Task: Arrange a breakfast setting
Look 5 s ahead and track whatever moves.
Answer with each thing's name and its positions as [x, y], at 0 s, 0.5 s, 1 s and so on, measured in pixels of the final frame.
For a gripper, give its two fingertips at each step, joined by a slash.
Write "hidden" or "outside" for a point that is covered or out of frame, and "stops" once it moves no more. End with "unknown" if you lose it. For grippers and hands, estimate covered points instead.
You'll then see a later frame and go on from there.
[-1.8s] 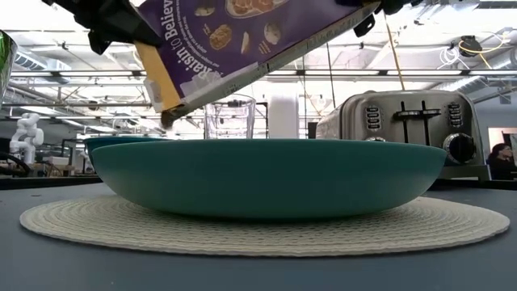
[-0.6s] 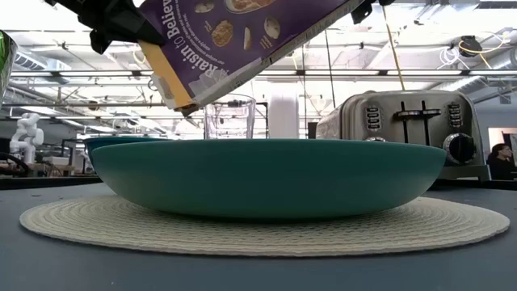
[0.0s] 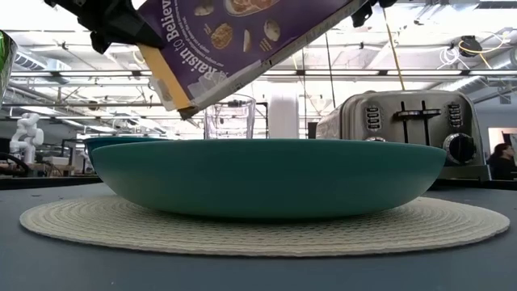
purple cereal box: [234, 34] [234, 35] [233, 36] [232, 37] [228, 34] [224, 31] [223, 31] [225, 33] [236, 31] [247, 28] [249, 26]
robot's left gripper: [165, 44]/[165, 44] [165, 37]/[165, 37] [165, 37]/[165, 37] [159, 51]/[159, 51] [160, 50]/[160, 50] [159, 42]/[159, 42] [158, 44]/[158, 43] [158, 48]/[158, 48] [167, 26]/[167, 26] [165, 6]/[165, 5] outside
robot's right gripper: outside/[324, 1] [336, 1]/[328, 15] outside/[325, 11] outside/[324, 6] outside outside outside outside outside [337, 13]/[332, 30] [343, 21]/[337, 37]

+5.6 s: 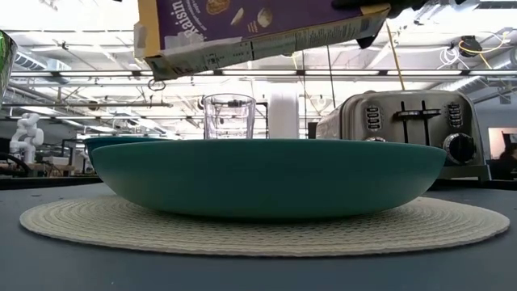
robot's left gripper: outside outside outside outside outside outside outside outside outside [141, 18]/outside outside
robot's right gripper: outside/[329, 18] [334, 0]/[328, 17] outside/[327, 15] outside/[330, 11] outside/[329, 10] outside/[329, 10] outside/[329, 10] outside outside outside outside

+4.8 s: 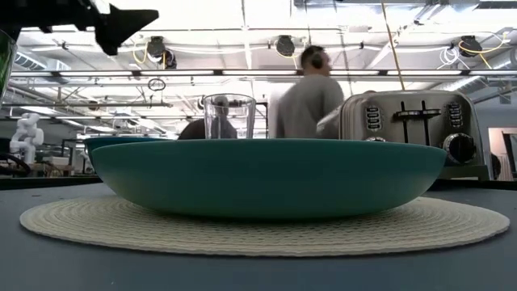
robot's left gripper: [160, 9]/outside outside outside outside outside outside outside outside outside outside outside

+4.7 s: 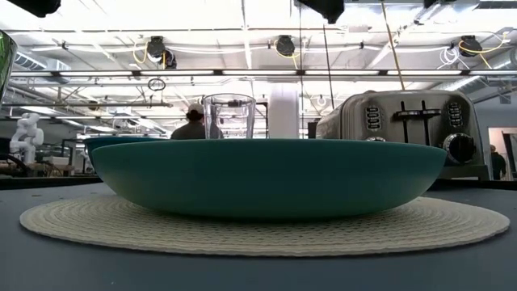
purple cereal box: hidden [232, 10] [174, 37] [149, 60] [123, 89] [113, 108] [111, 112] [111, 112] [112, 112] stops
robot's left gripper: outside outside outside [135, 2]/[143, 0] [117, 44]/[126, 44] [110, 63]/[120, 63] [110, 65]/[119, 66] [109, 66]/[119, 67] [103, 66]/[124, 68] [98, 66]/[130, 68] [98, 64]/[132, 66]

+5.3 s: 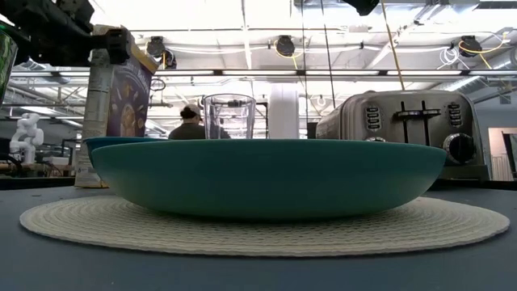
robot's left gripper: [95, 61]/[129, 60] [103, 51]/[135, 46] [103, 22]/[136, 16] outside outside outside outside outside stops
robot's right gripper: outside outside outside outside outside/[330, 7] outside/[350, 2] [346, 33]/[370, 45] [351, 71]/[372, 77] [354, 94]/[376, 96] [359, 96]/[376, 97] [360, 97]/[374, 98]

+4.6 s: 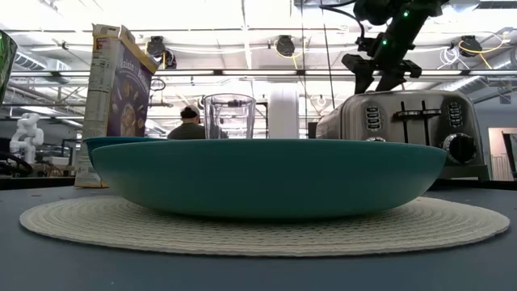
brown bagel: hidden hidden hidden hidden [364, 79] [342, 57] [319, 53] [298, 55] [287, 79] [287, 115] [283, 125]
robot's right gripper: [359, 96]/[376, 97] [361, 97]/[373, 98] [365, 98]/[372, 99] [363, 94]/[368, 95] [361, 68]/[366, 70] [340, 30]/[343, 35] outside outside [290, 38]/[283, 43] [287, 98]/[280, 98] [279, 83]/[273, 86]

